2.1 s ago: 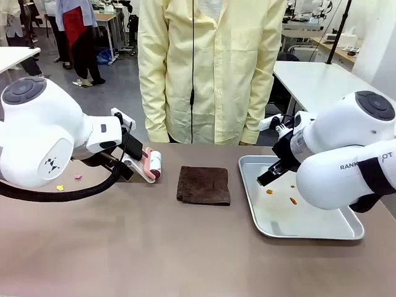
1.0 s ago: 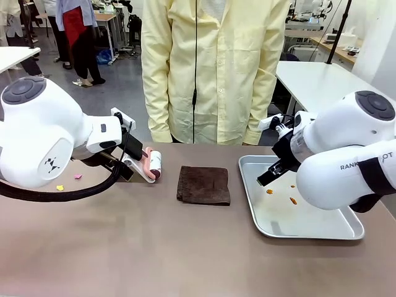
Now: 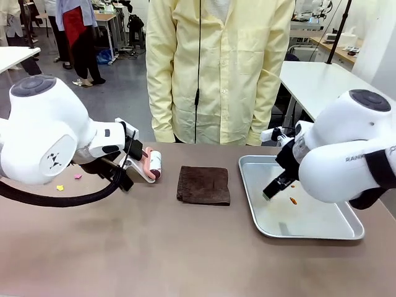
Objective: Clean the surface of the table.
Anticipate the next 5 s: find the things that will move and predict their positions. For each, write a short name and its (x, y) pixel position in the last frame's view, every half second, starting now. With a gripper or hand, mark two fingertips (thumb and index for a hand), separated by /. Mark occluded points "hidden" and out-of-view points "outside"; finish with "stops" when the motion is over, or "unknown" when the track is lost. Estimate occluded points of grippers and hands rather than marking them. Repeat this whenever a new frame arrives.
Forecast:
robot's left gripper: (128, 194)/(107, 181) (114, 175)/(92, 176) outside outside outside outside outside (69, 91)/(50, 116) (105, 118)/(81, 137) (116, 133)/(93, 150) (118, 135)/(94, 152)
robot's right gripper: (287, 187)/(267, 199) (331, 175)/(309, 172) (390, 157)/(387, 130) outside outside outside (393, 149)/(392, 123) (308, 129)/(294, 106) (233, 164)/(209, 150) (232, 185)/(208, 175) (235, 184)/(211, 174)

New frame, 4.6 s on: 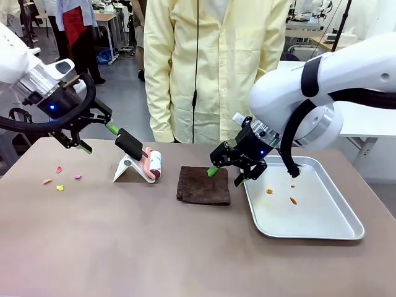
pink lint roller with black handle: (141, 155) (141, 155) (141, 155) (141, 155) (141, 155) (141, 155) (141, 155) (142, 155) (142, 154) (141, 151) (139, 145)
brown cloth: (204, 186) (204, 186) (204, 186) (204, 186) (204, 186) (204, 186) (203, 186) (203, 186) (202, 186) (202, 180) (204, 167)
robot's left gripper: (117, 134)/(93, 151) (118, 135)/(94, 152) (129, 136)/(106, 153) (131, 135)/(109, 150) (132, 138)/(111, 152) (135, 137)/(114, 152) (134, 142)/(120, 152) (133, 143)/(125, 149) (132, 144)/(128, 147) (134, 140)/(130, 144) (136, 132)/(132, 136)
robot's right gripper: (234, 185)/(209, 175) (235, 185)/(211, 174) (227, 185)/(203, 175) (224, 190)/(200, 180) (229, 187)/(204, 178) (232, 187)/(207, 180) (226, 187)/(209, 182) (223, 187)/(210, 184) (216, 185)/(214, 185) (216, 184)/(214, 184) (207, 158)/(206, 157)

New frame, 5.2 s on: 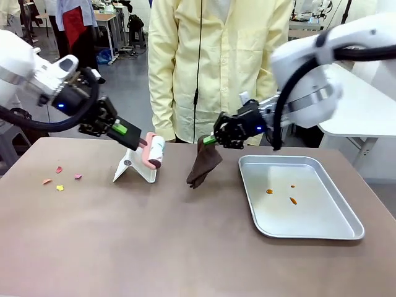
pink lint roller with black handle: (138, 142) (73, 170) (17, 162) (3, 164) (1, 162) stops
brown cloth: (204, 161) (277, 187) (343, 181) (366, 181) (369, 184) (370, 186) (369, 186) (367, 185) (356, 177) (345, 172) (324, 184)
human hand on the right: outside (247, 157)/(251, 165) (247, 157)/(251, 165) (248, 155)/(252, 164) (247, 154)/(251, 162) (255, 143)/(260, 154) (264, 114)/(275, 129) (271, 111)/(287, 127) stops
robot's left gripper: (125, 133)/(121, 137) (58, 157)/(58, 161) outside outside outside stops
robot's right gripper: (207, 144)/(206, 143) (277, 164)/(277, 162) (357, 157)/(358, 155) (383, 167)/(384, 166) (384, 170)/(385, 168) (384, 170)/(385, 168) (384, 170)/(385, 168) (384, 170)/(385, 168) (370, 165)/(371, 163) (349, 158)/(348, 157) (326, 170)/(325, 170)

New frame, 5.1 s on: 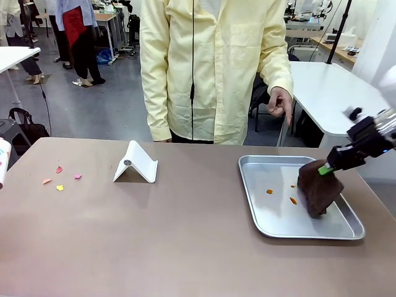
brown cloth: (319, 187) (301, 193) (297, 194) (294, 195) (274, 194) (273, 194) (284, 192) (294, 189) (297, 177) (324, 167) (358, 170)
human hand on the right: (270, 111)/(288, 126) (259, 118)/(270, 135) (247, 139)/(251, 143) (249, 139)/(252, 143) (252, 146)/(257, 149) (249, 149)/(254, 155) (253, 152)/(257, 158) (256, 155)/(260, 161) outside outside outside
robot's right gripper: (320, 174)/(319, 174) (301, 184)/(300, 184) (290, 184)/(289, 184) (275, 187)/(274, 186) (258, 187)/(257, 187) (263, 189)/(262, 189) (280, 185)/(279, 185) (291, 181)/(290, 181) (298, 159)/(298, 158) (336, 146)/(338, 144) (379, 156)/(381, 154)

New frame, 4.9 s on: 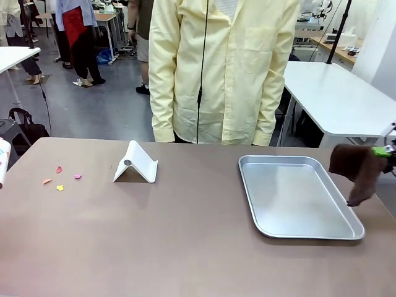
pink lint roller with black handle: (1, 161) (1, 161) (1, 161) (1, 162) (2, 164) (5, 165) (13, 164) (15, 173) (20, 173) (36, 168) (54, 163)
robot's left gripper: outside outside outside outside outside outside outside outside outside (12, 167)/(8, 172) (37, 161)/(34, 166)

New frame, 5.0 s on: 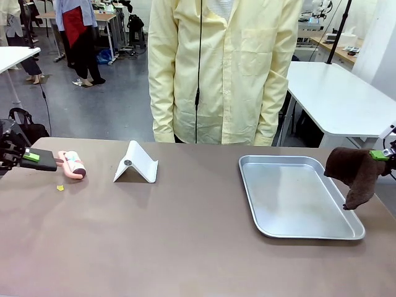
pink lint roller with black handle: (54, 163) (41, 167) (28, 172) (16, 177) (8, 181) (5, 183) (10, 170) (20, 176) (17, 185) (31, 182) (48, 177)
orange paper scrap: hidden hidden hidden (49, 189) (28, 192) (20, 193) (38, 176) hidden hidden hidden hidden
red paper scrap: hidden hidden hidden (44, 160) (22, 165) (12, 166) (28, 156) (45, 165) (42, 174) hidden hidden
robot's left gripper: (37, 161)/(34, 166) (54, 158)/(50, 163) (38, 151)/(36, 156) outside outside outside outside outside outside (4, 184)/(1, 190) (33, 175)/(30, 180)

